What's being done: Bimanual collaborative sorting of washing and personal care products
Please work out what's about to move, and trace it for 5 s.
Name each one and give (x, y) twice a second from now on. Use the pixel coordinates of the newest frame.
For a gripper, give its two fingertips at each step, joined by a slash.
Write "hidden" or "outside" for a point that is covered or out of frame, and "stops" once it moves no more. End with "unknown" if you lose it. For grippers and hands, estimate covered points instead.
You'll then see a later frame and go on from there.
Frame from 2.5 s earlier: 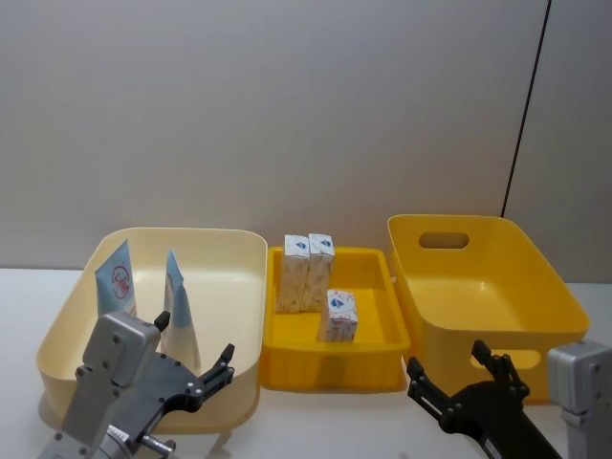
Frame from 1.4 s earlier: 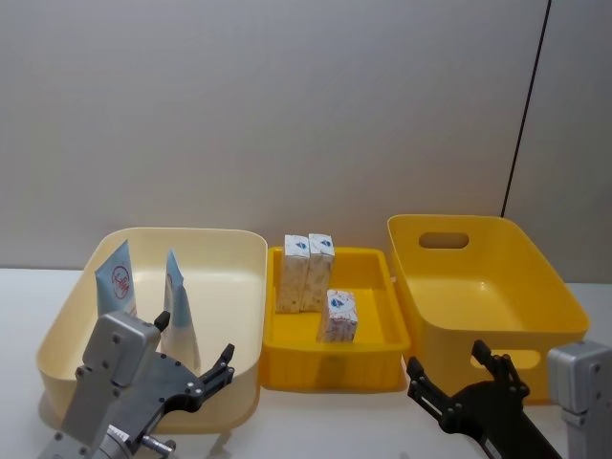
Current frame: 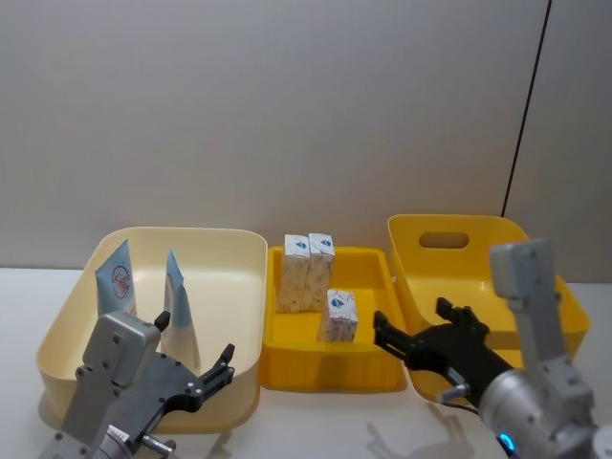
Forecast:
patterned tissue pack: (338, 318) (338, 318) (338, 318) (338, 318) (338, 318) (338, 318) (337, 318) (334, 318) (331, 315) (330, 293) (355, 243)
robot's right gripper: (376, 317)/(437, 301) (328, 322)/(386, 305) (319, 313)/(377, 298) (322, 309)/(380, 298) (319, 312)/(376, 304) (316, 315)/(372, 307) (315, 313)/(364, 306) (326, 311)/(351, 307) (325, 311)/(350, 307) (322, 282)/(347, 277) (330, 214)/(356, 209)

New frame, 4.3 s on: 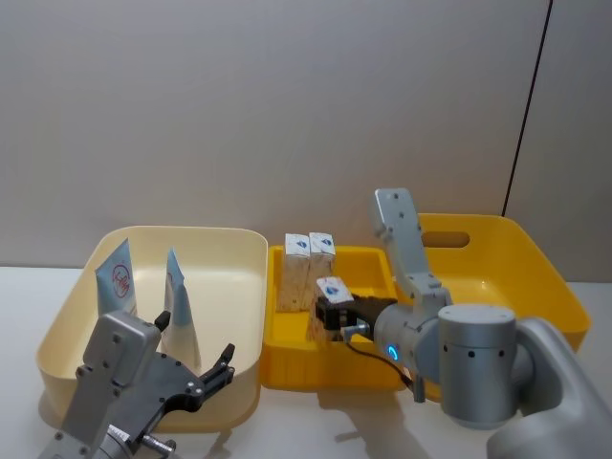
patterned tissue pack: (329, 311) (331, 267) (392, 208) (453, 148) (462, 183) (458, 256) (452, 291) (449, 295) (445, 294) stops
robot's left gripper: (166, 313)/(228, 345) (166, 313)/(228, 346) (166, 313)/(228, 345) (166, 313)/(228, 346) (166, 313)/(228, 345) (166, 313)/(228, 345) (166, 313)/(228, 346) (166, 304)/(228, 336) (163, 293)/(224, 322) (160, 287)/(218, 315) (159, 285)/(214, 313)
robot's right gripper: (323, 300)/(348, 296) (323, 244)/(348, 239) (361, 165)/(388, 158) (443, 130)/(471, 124) (454, 164)/(480, 158) (457, 180)/(488, 175) (448, 187)/(505, 177) stops

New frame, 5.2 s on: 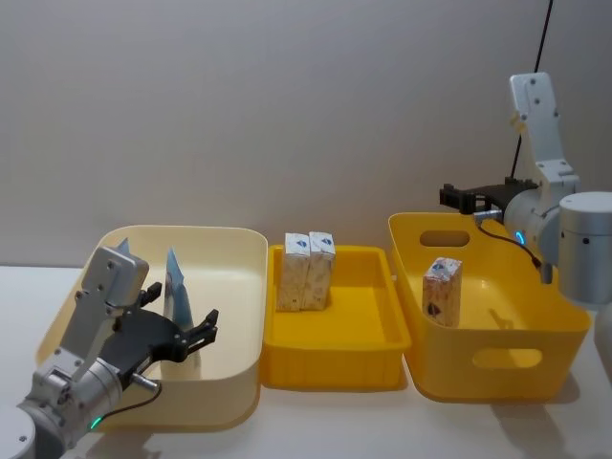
blue and white tube: (180, 314) (180, 314) (179, 314) (179, 315) (179, 315) (180, 294) (183, 259) (185, 225) (180, 200) (175, 191) (174, 191)
robot's left gripper: (159, 284)/(213, 312) (166, 286)/(206, 306) (176, 292)/(193, 301) (177, 293)/(192, 300) (177, 293)/(192, 300) (179, 286)/(194, 294) (183, 239)/(199, 247) (184, 189)/(201, 198) (174, 165)/(192, 173) (167, 157)/(185, 165) (166, 158)/(185, 166)
robot's right gripper: (449, 188)/(507, 179) (449, 188)/(507, 179) (449, 188)/(507, 179) (449, 188)/(507, 179) (449, 188)/(507, 179) (449, 188)/(507, 179) (449, 188)/(507, 179) (446, 186)/(504, 176) (418, 179)/(473, 163) (379, 182)/(430, 159) (351, 188)/(397, 161)

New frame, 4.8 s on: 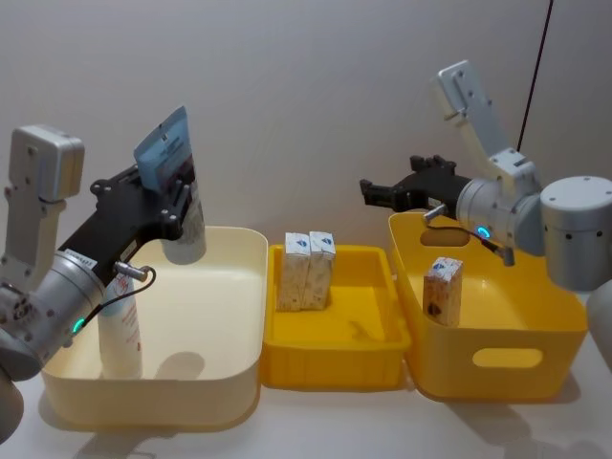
blue and white tube: (174, 189) (173, 193) (174, 199) (174, 197) (174, 194) (172, 196) (170, 201) (173, 203) (177, 204) (182, 205) (182, 206)
robot's left gripper: (167, 157)/(185, 164) (167, 161)/(185, 169) (169, 169)/(187, 176) (167, 166)/(186, 173) (167, 160)/(186, 167) (163, 167)/(181, 174) (161, 171)/(179, 178) (169, 169)/(186, 175) (173, 171)/(191, 177) (176, 174)/(194, 181) (176, 176)/(193, 183)
robot's right gripper: (363, 185)/(411, 160) (329, 198)/(373, 167) (301, 215)/(339, 177) (278, 241)/(310, 196) (238, 279)/(261, 226) (214, 276)/(237, 222) (213, 258)/(241, 209) (200, 251)/(229, 203) (191, 249)/(221, 203) (182, 254)/(212, 209) (174, 260)/(204, 215)

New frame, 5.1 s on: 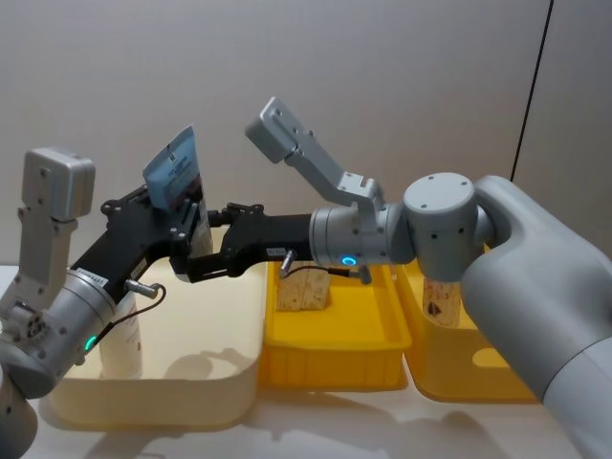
blue and white tube: (182, 207) (182, 207) (181, 210) (180, 211) (180, 211) (180, 212) (190, 205) (214, 189) (286, 159) (370, 144) (447, 164)
robot's left gripper: (175, 176)/(193, 183) (176, 176)/(193, 183) (176, 176)/(194, 183) (176, 176)/(194, 183) (176, 176)/(194, 183) (176, 176)/(194, 183) (165, 169)/(208, 186) (154, 166)/(218, 192) stops
robot's right gripper: (173, 263)/(202, 217) (168, 269)/(197, 222) (169, 262)/(191, 227) (171, 258)/(189, 230) (171, 257)/(188, 231) (171, 257)/(188, 231) (172, 257)/(188, 231) (206, 232)/(224, 208) (274, 199)/(294, 177) (362, 185)/(384, 165) (445, 202)/(468, 186)

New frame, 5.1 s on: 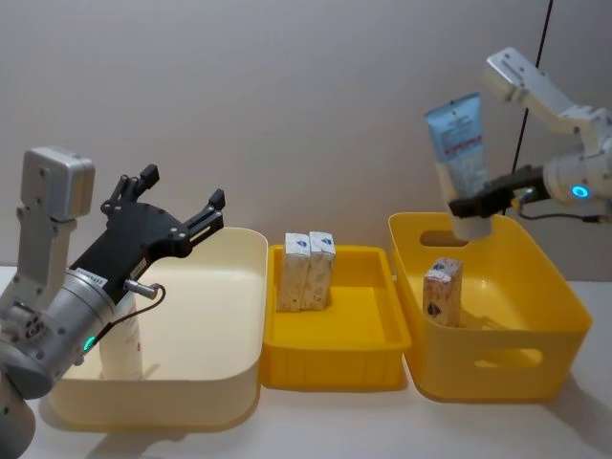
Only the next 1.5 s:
blue and white tube: (462, 167) (483, 200) (474, 251) (473, 306)
robot's right gripper: (454, 206)/(476, 191) (478, 231)/(500, 218) (482, 239)/(512, 223) (483, 242)/(520, 223)

